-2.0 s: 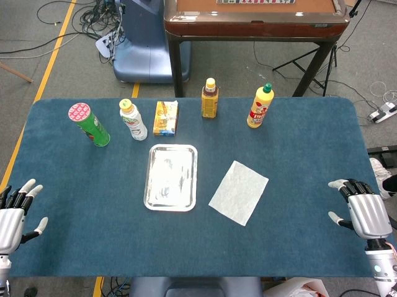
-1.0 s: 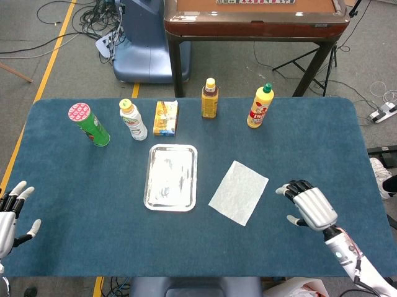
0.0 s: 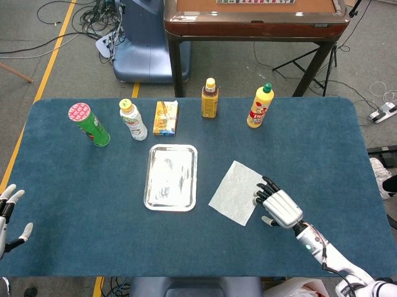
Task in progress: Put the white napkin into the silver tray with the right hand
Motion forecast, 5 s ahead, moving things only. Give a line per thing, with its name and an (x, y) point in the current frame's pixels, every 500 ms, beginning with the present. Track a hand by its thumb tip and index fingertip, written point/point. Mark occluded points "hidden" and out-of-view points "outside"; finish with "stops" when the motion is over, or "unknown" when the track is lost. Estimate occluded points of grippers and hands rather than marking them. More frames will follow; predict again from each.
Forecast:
white napkin: (239, 192) (239, 192) (239, 192) (239, 192) (238, 191) (237, 187) (232, 180) (217, 167) (189, 172) (182, 184) (179, 180)
left robot hand: (32, 224)/(15, 185) (33, 224)/(17, 185) (32, 224)/(16, 186) (32, 225)/(16, 187) (31, 224)/(16, 186) (31, 223)/(16, 185) (31, 223)/(15, 184) (29, 223)/(12, 184) (24, 226)/(6, 187) (22, 227)/(4, 188) (20, 228)/(1, 190)
right robot hand: (262, 218)/(255, 204) (258, 219)/(251, 207) (253, 218)/(246, 206) (251, 216)/(245, 205) (249, 212)/(243, 203) (247, 207)/(242, 198) (242, 194)/(239, 187) (224, 166)/(221, 160) (197, 178)/(192, 173) (194, 193)/(188, 188) (192, 189)/(186, 184)

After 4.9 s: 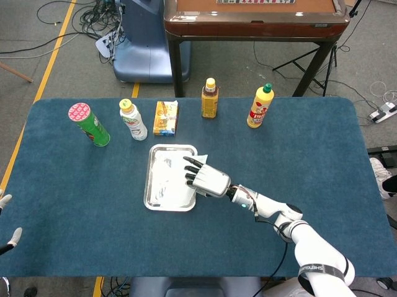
left robot hand: (20, 228)/(1, 190) (19, 228)/(0, 191) (18, 228)/(0, 190) (18, 228)/(0, 190) (18, 228)/(0, 190) (16, 230)/(0, 191) (16, 230)/(0, 192) (12, 232)/(0, 194) stops
right robot hand: (193, 189)/(187, 184) (188, 188)/(183, 184) (190, 186)/(184, 181) (191, 182)/(183, 176) (194, 173)/(185, 167) (196, 170)/(186, 163) (198, 172)/(190, 166) (196, 174)/(186, 166) (193, 172)/(177, 158) (195, 172)/(176, 154) (198, 174)/(182, 156)

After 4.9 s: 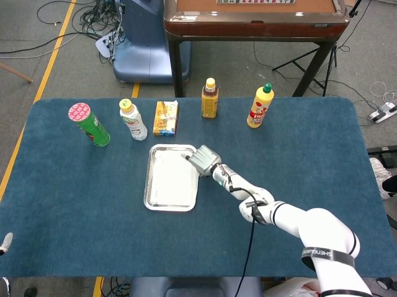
left robot hand: (11, 233)/(0, 196) (11, 233)/(0, 196) (9, 234)/(0, 196) (6, 235)/(0, 197) (6, 235)/(0, 197) (5, 236)/(0, 198) (6, 236)/(0, 198) (6, 235)/(0, 197) (6, 232)/(0, 194) (15, 223)/(0, 185) (29, 217)/(13, 179)
right robot hand: (198, 173)/(182, 155) (198, 176)/(182, 160) (195, 177)/(181, 160) (192, 178)/(177, 161) (188, 183)/(169, 167) (187, 195)/(168, 182) (191, 198)/(173, 187) (193, 195)/(174, 181) (203, 177)/(186, 162) (261, 156)/(249, 132) (311, 171)/(309, 141)

